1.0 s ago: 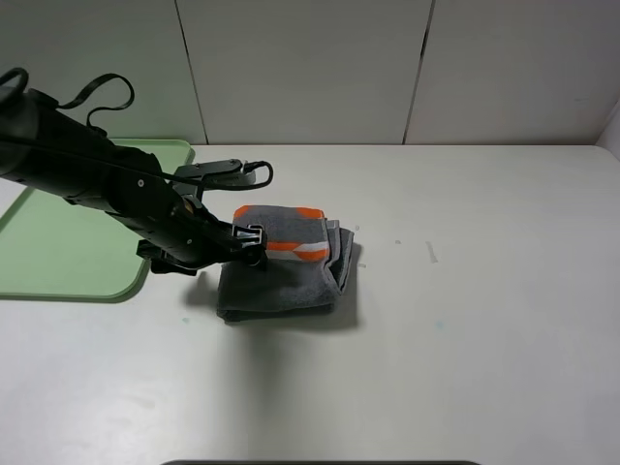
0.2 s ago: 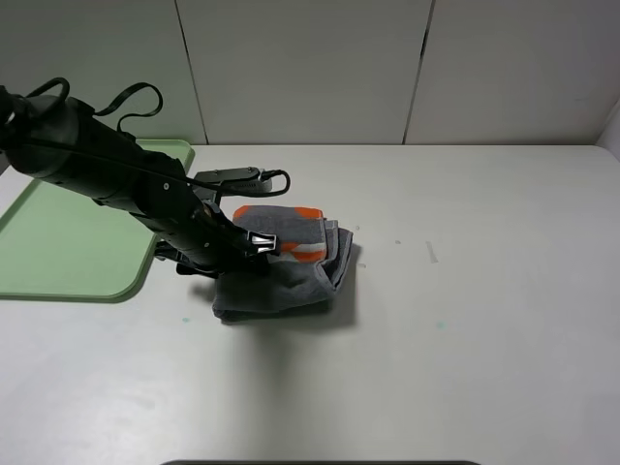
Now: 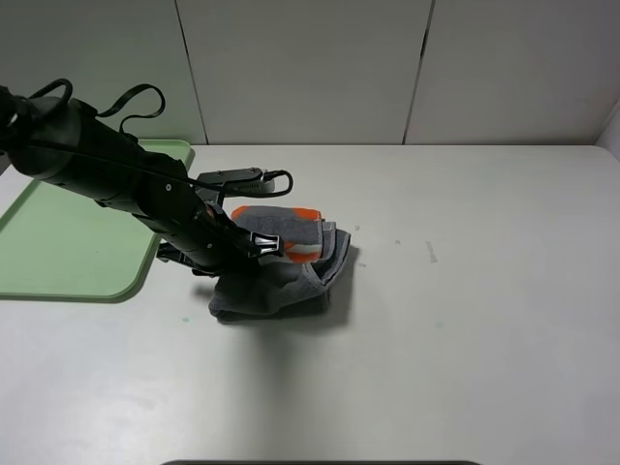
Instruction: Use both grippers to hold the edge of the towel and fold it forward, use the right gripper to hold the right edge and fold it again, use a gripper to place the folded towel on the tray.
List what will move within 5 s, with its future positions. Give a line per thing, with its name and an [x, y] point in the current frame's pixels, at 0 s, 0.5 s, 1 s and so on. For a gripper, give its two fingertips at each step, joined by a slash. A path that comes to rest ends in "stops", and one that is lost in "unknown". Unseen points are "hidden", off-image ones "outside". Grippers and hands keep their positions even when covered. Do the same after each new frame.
gray towel with orange and white stripes: [279, 263] [247, 253] [215, 243] [182, 234] [149, 223] [115, 212] [81, 200] [73, 216] [70, 228] stops
left gripper: [239, 278]/[255, 275] [210, 262]/[223, 260] [180, 246]/[192, 244] [150, 230]/[160, 228] [119, 217]/[129, 215] [88, 204]/[98, 203] [57, 191]/[66, 190] [26, 187]/[79, 193] [4, 181]/[87, 192] [0, 173]/[74, 182] [0, 181]/[54, 186]

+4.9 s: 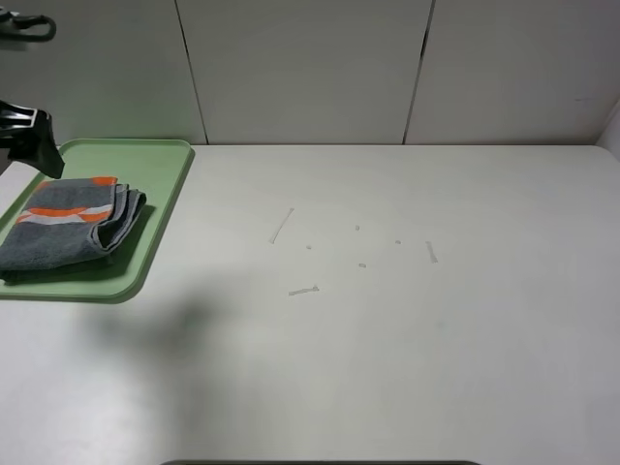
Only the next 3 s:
left gripper: [0, 172]/[58, 178] [0, 206]/[40, 208] outside outside outside outside outside

